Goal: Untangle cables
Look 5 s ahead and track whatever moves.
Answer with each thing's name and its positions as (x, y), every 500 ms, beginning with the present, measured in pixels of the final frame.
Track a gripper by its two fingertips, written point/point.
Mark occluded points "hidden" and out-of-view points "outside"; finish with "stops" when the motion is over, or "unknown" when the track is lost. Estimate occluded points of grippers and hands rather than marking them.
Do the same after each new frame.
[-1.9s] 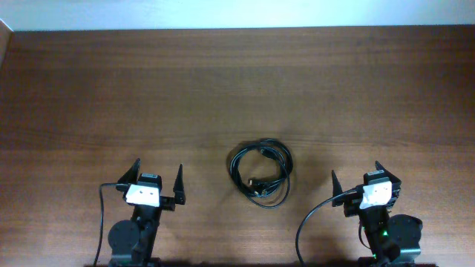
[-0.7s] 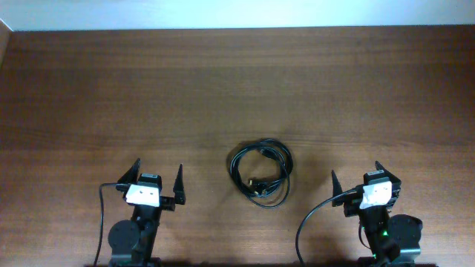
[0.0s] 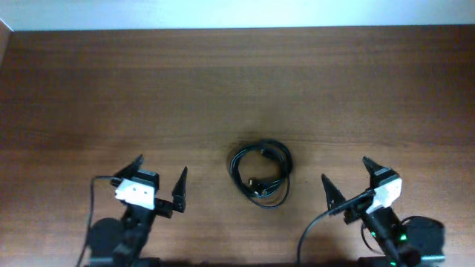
black cable 1: (261, 171) (261, 171) (261, 171) (263, 174) (259, 166) (250, 155) (236, 143) (234, 156) (260, 177) stops
black cable 2: (262, 174) (262, 174) (262, 174) (264, 177) (260, 169) (252, 158) (239, 146) (237, 159) (264, 179) stops
black cable 3: (260, 168) (260, 168) (260, 168) (262, 171) (258, 164) (248, 153) (234, 141) (232, 154) (258, 175) stops
robot's left gripper: (145, 157)/(186, 168) (158, 161)/(198, 187) (142, 173)/(185, 191) (141, 175)/(185, 192) (143, 175)/(182, 191) (165, 180)/(165, 180) (190, 165)/(190, 165) (214, 153)/(214, 153) (216, 154)/(216, 156) (210, 168)/(213, 171) (236, 143)/(247, 159)
robot's right gripper: (323, 176)/(360, 159) (320, 177)/(352, 165) (269, 160)/(294, 147) (279, 172)/(302, 166) (290, 176)/(290, 176) (270, 126)/(270, 126) (253, 125)/(254, 125) (245, 146)/(245, 146) (250, 151)/(271, 135) (283, 133)/(324, 127) (292, 138)/(334, 132)

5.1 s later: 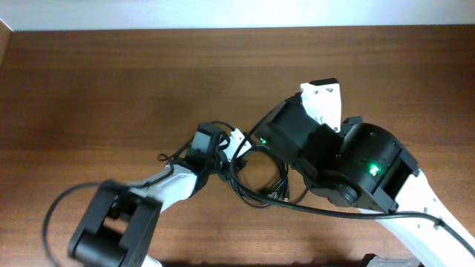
black cable 1: (260, 177) (256, 130) (241, 141) (232, 145) (224, 146) (224, 146) (223, 146) (222, 146) (230, 134) (246, 115) (233, 131)
black cable 2: (264, 179) (260, 137) (245, 145) (241, 149) (234, 150) (234, 150) (233, 150) (233, 150) (239, 138) (251, 119) (239, 136)
black cable 3: (258, 175) (254, 128) (237, 139) (228, 142) (213, 141) (213, 141) (212, 141) (209, 142) (218, 132) (239, 115) (226, 130)
robot's left gripper: (236, 147)/(246, 161) (236, 115)/(237, 115) (230, 119)/(230, 119) (202, 113)/(204, 114) (128, 105)/(161, 107) (115, 112)/(150, 109) (111, 108)/(145, 105) (91, 109)/(123, 101) (100, 109)/(131, 103) (176, 122)/(197, 132) (200, 99)/(224, 126)
robot's right gripper: (297, 132)/(340, 128) (322, 127)/(322, 127) (270, 127)/(288, 124) (282, 102)/(300, 100) (264, 152)/(280, 146) (218, 171)/(225, 164) (201, 166)/(209, 159) (199, 166)/(203, 162) (208, 162)/(208, 162) (238, 71)/(238, 71) (208, 97)/(208, 97)

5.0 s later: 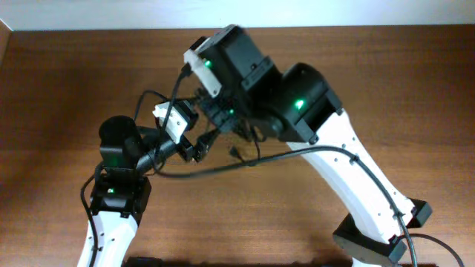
black cable 1: (234, 130) (227, 149) (227, 149) (218, 141) (193, 131) (207, 142) (215, 144) (276, 150) (398, 161) (264, 146) (266, 154)
black cable 2: (240, 135) (232, 155) (230, 154) (220, 148) (193, 139) (207, 148) (216, 150) (277, 160) (401, 180) (280, 172) (277, 178)
black cable 3: (226, 129) (217, 146) (221, 144) (213, 137) (184, 134) (205, 138) (215, 139) (276, 150) (396, 176) (270, 165) (261, 173)
robot's left gripper: (201, 101)/(224, 127) (204, 103)/(205, 105) (196, 107)/(221, 131) (213, 106)/(222, 118) (153, 112)/(153, 112) (205, 114)/(206, 115) (208, 118)/(208, 118) (214, 117)/(214, 117) (169, 102)/(187, 110) (214, 114)/(226, 131) (245, 155)/(246, 157)
robot's right gripper: (211, 94)/(211, 94) (213, 109)/(213, 109) (214, 91)/(214, 91) (199, 106)/(199, 106) (372, 49)/(372, 49) (250, 137)/(269, 112) (214, 172)/(229, 141) (317, 79)/(318, 79) (385, 67)/(385, 67) (255, 107)/(255, 107) (256, 110)/(256, 110)

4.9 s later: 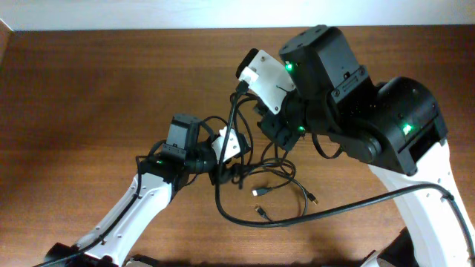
black cable 1: (267, 156) (255, 144) (244, 132) (241, 130) (241, 130) (243, 128) (250, 120) (259, 99) (351, 59) (408, 49) (427, 119)
black cable 2: (278, 178) (266, 178) (255, 178) (252, 178) (252, 178) (256, 179) (275, 183) (287, 182) (314, 148) (321, 137) (319, 138)
black cable 3: (263, 174) (247, 162) (231, 149) (228, 147) (228, 147) (230, 151) (242, 173) (247, 178) (265, 127) (276, 106) (276, 106)
robot's left gripper: (245, 150)/(251, 167) (184, 116)/(184, 116) (193, 105)/(210, 124) (146, 97)/(171, 102) (152, 105)/(187, 110) (152, 106)/(186, 111) (171, 121)/(202, 128) (233, 140)/(248, 167) (204, 133)/(230, 153) (210, 134)/(236, 155) (211, 141)/(236, 161)
robot's right gripper: (255, 109)/(255, 109) (315, 86)/(316, 86) (342, 89)/(379, 80) (264, 110)/(285, 89) (253, 121)/(267, 100) (254, 117)/(254, 117) (338, 90)/(339, 90) outside outside outside outside

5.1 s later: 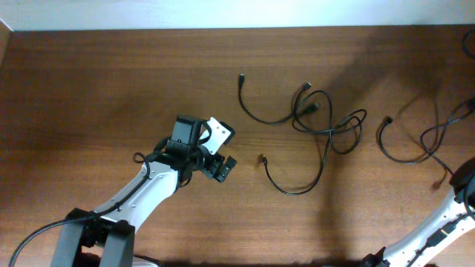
black cable 1: (430, 137) (449, 125) (456, 135) stops
black cable 2: (319, 138) (319, 138) (319, 138) (319, 138) (312, 138) (310, 139) (313, 133) (312, 120) (342, 135) (345, 159) (342, 138)
black cable 3: (276, 106) (276, 106) (276, 106) (276, 106) (275, 106) (275, 106) (269, 115) (254, 139) (255, 155) (281, 165) (244, 167)
robot's left gripper: (211, 143)/(236, 163) (217, 137)/(242, 159) (215, 140)/(238, 160) (150, 134)/(191, 152) (149, 143)/(189, 160) (151, 143)/(191, 161) (154, 145)/(193, 164) (233, 141)/(252, 174) (265, 156)/(277, 190) (318, 151)/(323, 185) (250, 134)/(250, 135)
robot's right gripper: (472, 104)/(472, 104) outside (368, 64)/(404, 69) (316, 129)/(353, 133) (306, 129)/(306, 129) (324, 105)/(342, 112) (306, 60)/(306, 60) (303, 63)/(303, 63) (382, 68)/(382, 68) (347, 150)/(347, 150) (367, 119)/(367, 119)

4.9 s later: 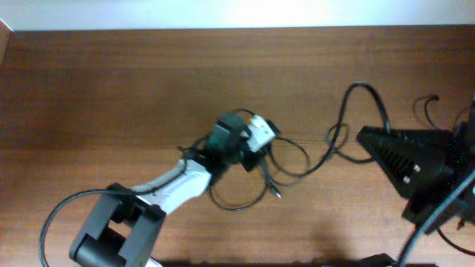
black cable 2: (334, 141) (395, 121) (439, 145) (441, 154) stops
black cable 3: (249, 167) (214, 164) (224, 178) (219, 184) (224, 189) (225, 189) (226, 189) (230, 188) (240, 167) (383, 100) (401, 125)
robot's left gripper: (279, 147)/(279, 147) (191, 120)/(192, 120) (253, 157)/(254, 157) (240, 131)/(254, 150) (212, 141)/(234, 158) (133, 89)/(166, 95) (140, 90)/(168, 95) (146, 90)/(173, 96) (148, 91)/(173, 97) (174, 101)/(197, 109) (184, 109)/(207, 118)
robot's right gripper: (355, 134)/(355, 133) (404, 47)/(405, 47) outside outside (328, 86)/(361, 87) (266, 202)/(282, 168) (244, 194)/(248, 160) (248, 175)/(256, 150) (246, 161)/(252, 150) outside (443, 80)/(474, 106)

